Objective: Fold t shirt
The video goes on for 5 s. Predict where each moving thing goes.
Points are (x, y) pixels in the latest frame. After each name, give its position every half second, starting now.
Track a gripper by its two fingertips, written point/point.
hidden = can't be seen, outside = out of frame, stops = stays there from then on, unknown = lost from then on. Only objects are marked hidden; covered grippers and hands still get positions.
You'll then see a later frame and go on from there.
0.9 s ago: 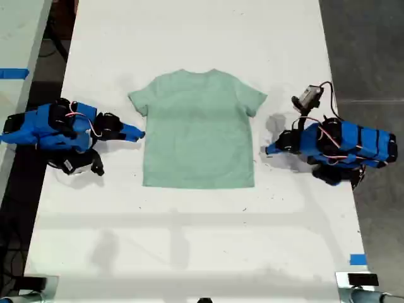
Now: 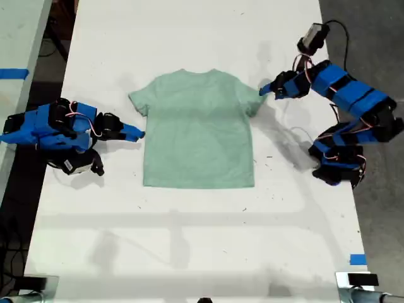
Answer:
robot's right gripper: (277, 93)/(268, 89) (269, 99)/(264, 98) (234, 89)/(233, 88) (200, 100)/(192, 100) (246, 116)/(245, 116) (266, 145)/(266, 145) (267, 147)/(266, 146) (267, 147)/(266, 147) (267, 150)/(267, 150) (270, 151)/(269, 150) (271, 150)/(271, 150)

